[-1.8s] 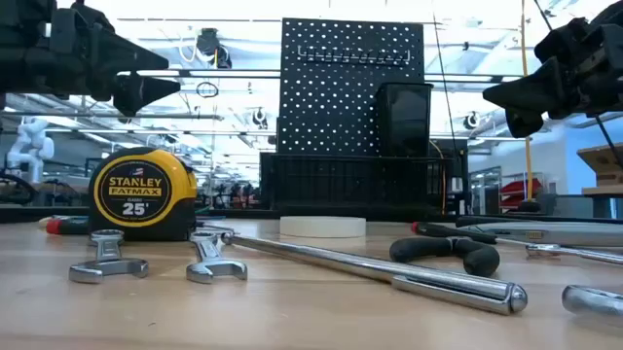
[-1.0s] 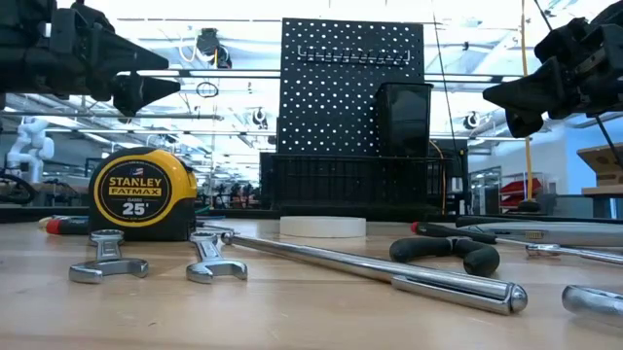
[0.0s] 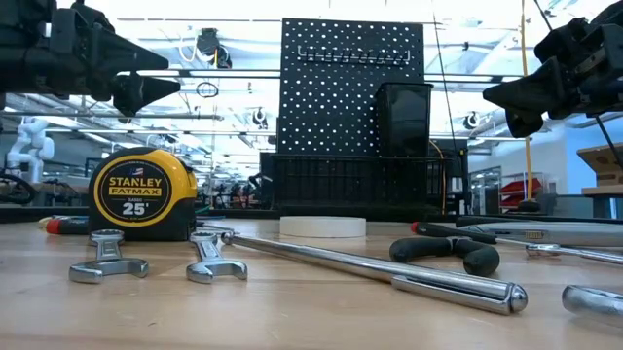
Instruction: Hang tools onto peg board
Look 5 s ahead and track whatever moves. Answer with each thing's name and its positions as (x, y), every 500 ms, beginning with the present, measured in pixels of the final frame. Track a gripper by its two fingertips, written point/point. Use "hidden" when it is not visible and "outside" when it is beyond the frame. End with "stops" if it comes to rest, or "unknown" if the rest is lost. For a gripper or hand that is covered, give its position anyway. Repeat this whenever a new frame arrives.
robot's left gripper: (180, 89)/(169, 69) (180, 89)/(169, 69) (180, 89)/(169, 69) (180, 89)/(169, 69) (180, 89)/(169, 69) (180, 89)/(169, 69) (179, 71)/(172, 48) (175, 30)/(158, 0) (215, 45)/(206, 22) (202, 42)/(166, 14) (204, 33)/outside
robot's right gripper: (480, 104)/(480, 104) (480, 104)/(480, 104) (480, 104)/(480, 104) (480, 104)/(480, 104) (480, 104)/(480, 104) (480, 104)/(480, 104) (480, 103)/(480, 103) (474, 76)/(474, 76) (455, 37)/(455, 37) (387, 54)/(387, 54) (380, 64)/(380, 64)

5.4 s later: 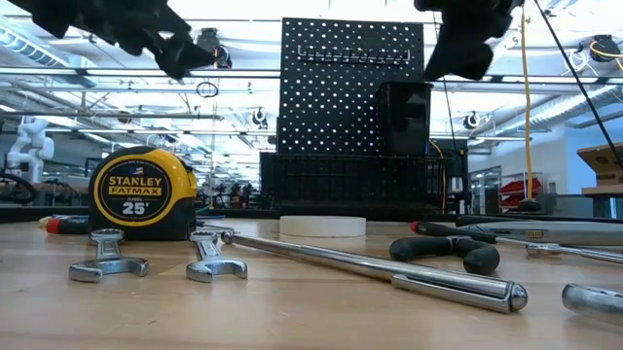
robot's left gripper: (216, 62)/(191, 36) (207, 27)/(205, 26) (213, 42)/(213, 41) outside (241, 30)/(241, 30) (240, 35)/(240, 35) (224, 4)/(224, 4) (222, 8)/(222, 8) (232, 3)/(232, 3) stops
robot's right gripper: (427, 88)/(427, 88) (517, 124)/(516, 130) (511, 175)/(510, 175) (501, 175)/(498, 175) (518, 174)/(510, 176) (538, 171)/(526, 176) outside outside outside outside outside

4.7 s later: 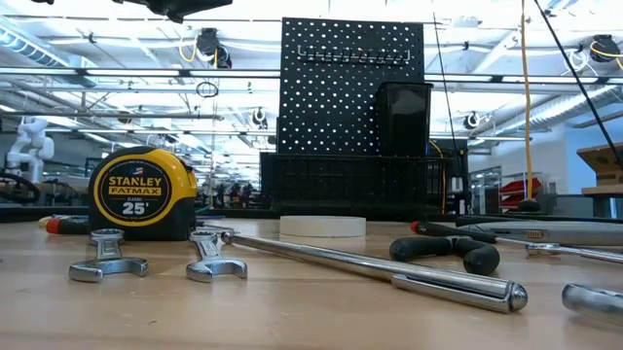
small silver wrench: hidden hidden hidden (466, 37) (413, 26) (401, 43) (403, 55) (405, 67) (406, 74) hidden hidden
robot's left gripper: (233, 0)/outside (233, 16)/(233, 16) outside outside (227, 18)/(227, 17) (228, 21)/(227, 20) (228, 21)/(227, 20) (228, 21)/(227, 20) (228, 21)/(227, 20) (228, 21)/(227, 21) (228, 32)/(227, 31)
robot's right gripper: outside outside outside (456, 56)/(456, 56) (405, 31)/(406, 31) (396, 53)/(397, 53) (397, 64)/(399, 64) (399, 71)/(403, 71) (397, 72)/(406, 72) (389, 72)/(401, 72) (398, 53)/(402, 73)

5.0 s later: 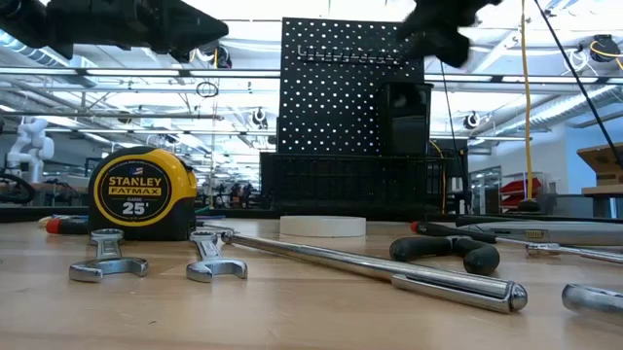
silver combination wrench: hidden hidden hidden hidden hidden hidden hidden hidden (615, 156) (605, 158) (615, 220)
robot's left gripper: (228, 32)/(227, 31) (218, 15)/(217, 14) outside outside outside outside outside stops
robot's right gripper: (398, 53)/(402, 73) (517, 52)/(517, 87) outside outside outside outside outside outside outside outside outside

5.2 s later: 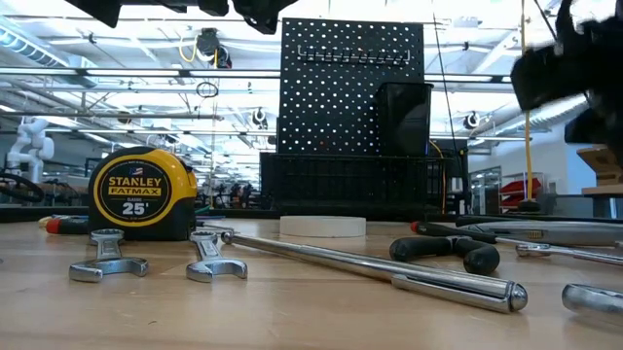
silver combination wrench: (619, 245) (619, 245) (619, 245) (621, 245) (575, 183) (499, 81) (441, 23) (410, 33) hidden hidden hidden
robot's right gripper: outside outside outside outside outside (502, 55)/(502, 55) (434, 25)/(434, 25) (394, 26)/(394, 26) (396, 61)/(396, 61) (394, 67)/(398, 67) (395, 57)/(403, 58)

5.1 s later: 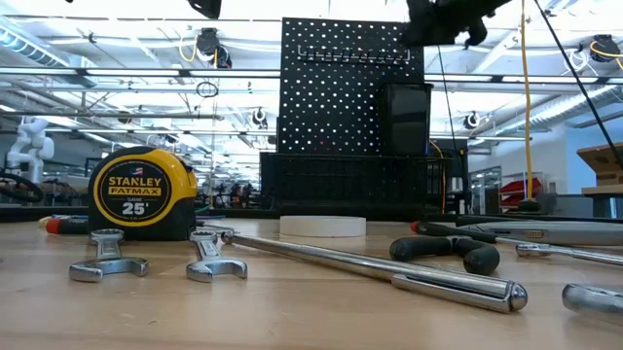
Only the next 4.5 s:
silver combination wrench: hidden hidden hidden hidden hidden hidden hidden hidden (568, 182) (567, 230)
robot's left gripper: outside outside (234, 112)/(190, 96) (248, 76)/(211, 63) (270, 55)/(239, 43) (268, 56)/(237, 40) (264, 55)/(230, 38) (263, 55)/(229, 38) (259, 63)/(224, 47) (259, 64)/(224, 48)
robot's right gripper: (394, 48)/(402, 50) (416, 93)/(419, 107) (373, 126)/(376, 146) (456, 152)/(460, 164) outside outside outside outside (570, 191)/(570, 191) (569, 237)/(569, 237)

